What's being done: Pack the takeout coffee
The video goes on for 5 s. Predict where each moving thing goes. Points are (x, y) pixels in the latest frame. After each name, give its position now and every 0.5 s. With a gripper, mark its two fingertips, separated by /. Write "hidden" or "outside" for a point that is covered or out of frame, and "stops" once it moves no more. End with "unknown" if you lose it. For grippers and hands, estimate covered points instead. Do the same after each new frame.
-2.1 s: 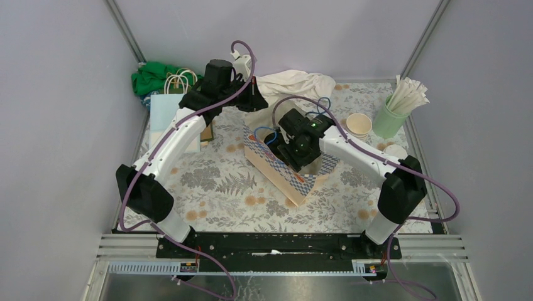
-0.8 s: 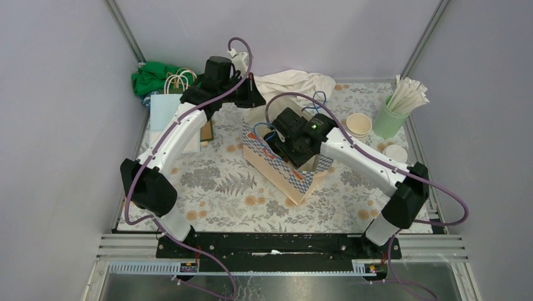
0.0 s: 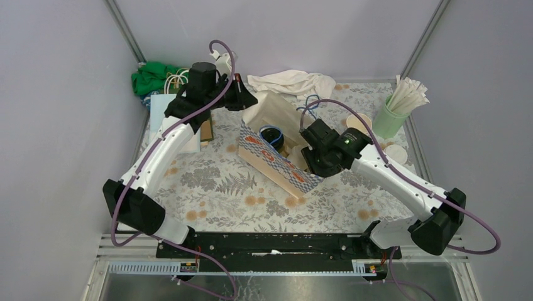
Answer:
blue checkered paper bag: (281, 144) (286, 142) (289, 139) (290, 140) (290, 144) stops
coffee cup with black lid: (272, 139) (273, 136) (276, 134) (278, 137) (278, 139) (278, 139) (279, 140) (280, 140) stops
robot's left gripper: (257, 100)/(257, 100) (258, 102)/(258, 102) (261, 99)/(261, 99) (262, 101)/(262, 101) (265, 98)/(265, 98) (269, 98)/(269, 98) stops
robot's right gripper: (314, 178)/(324, 173) (303, 159)/(325, 153) (296, 143)/(321, 142) (295, 139)/(317, 138) (286, 157)/(302, 149) (286, 161)/(301, 151) (293, 153)/(309, 145) (294, 159)/(309, 151) (298, 159)/(310, 153) (300, 156)/(308, 151) (304, 142)/(308, 140)

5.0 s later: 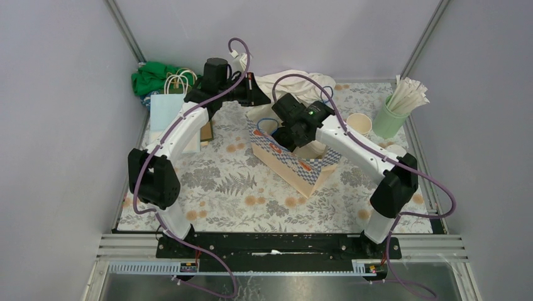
robot's left gripper: (270, 100)/(270, 100) (270, 97)/(270, 97) (270, 95)/(270, 95) (270, 96)/(270, 96) (270, 96)/(270, 96) (270, 97)/(270, 97) (271, 97)/(271, 97) (271, 96)/(271, 96) (272, 89)/(272, 89) stops
robot's right gripper: (305, 141)/(309, 138) (308, 135)/(312, 133) (310, 141)/(312, 138) (305, 147)/(313, 140) (292, 158)/(309, 144) (287, 155)/(307, 142) (286, 149)/(305, 138) (291, 158)/(310, 147) (298, 170)/(318, 155) (292, 156)/(312, 142) (286, 149)/(304, 138)

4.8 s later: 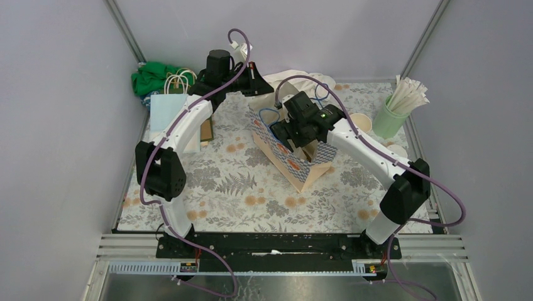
robot's right gripper: (287, 149)/(307, 137) (290, 152)/(304, 145) (295, 153)/(305, 148) (293, 147)/(302, 144) (299, 142)/(308, 141) (300, 142)/(314, 141) (297, 155)/(298, 155) (293, 161)/(293, 161) (290, 157)/(294, 154) (292, 149)/(301, 143) (297, 144)/(304, 140)

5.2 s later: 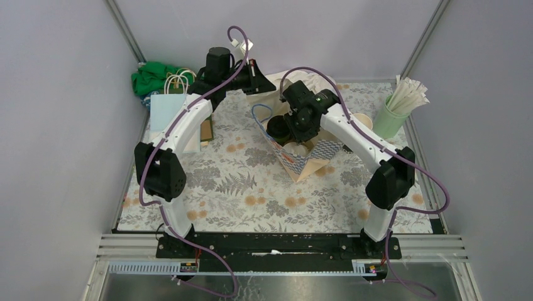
blue checkered paper bag: (296, 129) (296, 131) (290, 139) (286, 141) (283, 141) (282, 141) (279, 139) stops
coffee cup with black lid: (279, 129) (280, 131) (278, 138) (273, 142) (270, 142) (268, 142) stops
robot's left gripper: (276, 88)/(276, 88) (274, 91)/(274, 91) (266, 98)/(266, 98) (257, 102)/(257, 102) (254, 101)/(254, 101) (251, 101)/(251, 101) (239, 98)/(246, 96) (222, 91)/(241, 87) (220, 107)/(238, 102) (223, 110)/(240, 105) (225, 111)/(242, 105)
robot's right gripper: (298, 143)/(304, 140) (297, 145)/(303, 142) (288, 148)/(295, 145) (286, 149)/(295, 145) (288, 150)/(297, 147) (283, 134)/(293, 129) (298, 103)/(308, 101) (352, 84)/(367, 88) (381, 87)/(391, 94) (414, 89)/(423, 97) (414, 95)/(423, 103)

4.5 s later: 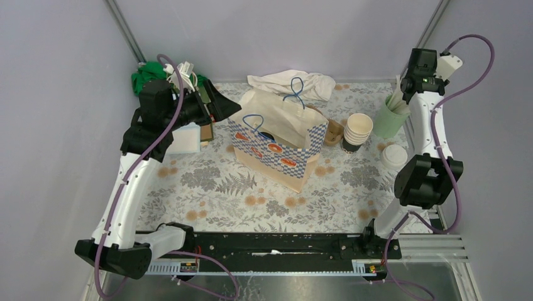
robot's right gripper: (415, 90)/(424, 98) (414, 96)/(422, 104) (414, 101)/(417, 104) (417, 99)/(418, 100) (423, 86)/(425, 88) (422, 86)/(426, 89) (414, 99)/(421, 105) (415, 98)/(420, 102) (418, 101)/(418, 101) (424, 90)/(424, 90) (436, 78)/(436, 78)

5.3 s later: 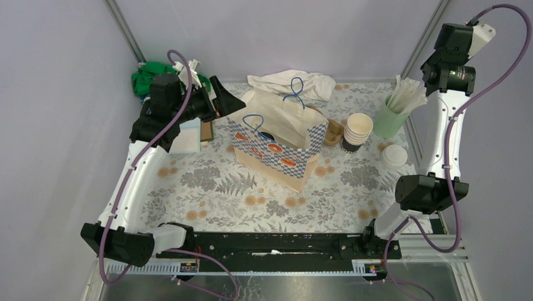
white wrapped straws: (405, 95) (402, 82) (398, 72) (385, 55) (344, 50) (283, 67) (281, 96) (282, 113) (283, 123) hidden hidden
robot's left gripper: (228, 110)/(245, 103) (229, 109)/(246, 103) (230, 109)/(246, 102) (234, 99)/(249, 92) (237, 82)/(250, 75) (215, 73)/(233, 66) (192, 68)/(214, 60) (198, 71)/(219, 63) (204, 92)/(224, 83) (199, 127)/(219, 116) (180, 148)/(198, 131)
robot's right gripper: (438, 68)/(438, 68) (433, 59)/(433, 59) (429, 49)/(429, 49) (412, 33)/(412, 33) (387, 19)/(387, 19) (309, 37)/(309, 37) (297, 71)/(297, 71) (299, 74)/(307, 76) (323, 89)/(348, 91) (342, 143)/(367, 147) (349, 143)/(372, 148)

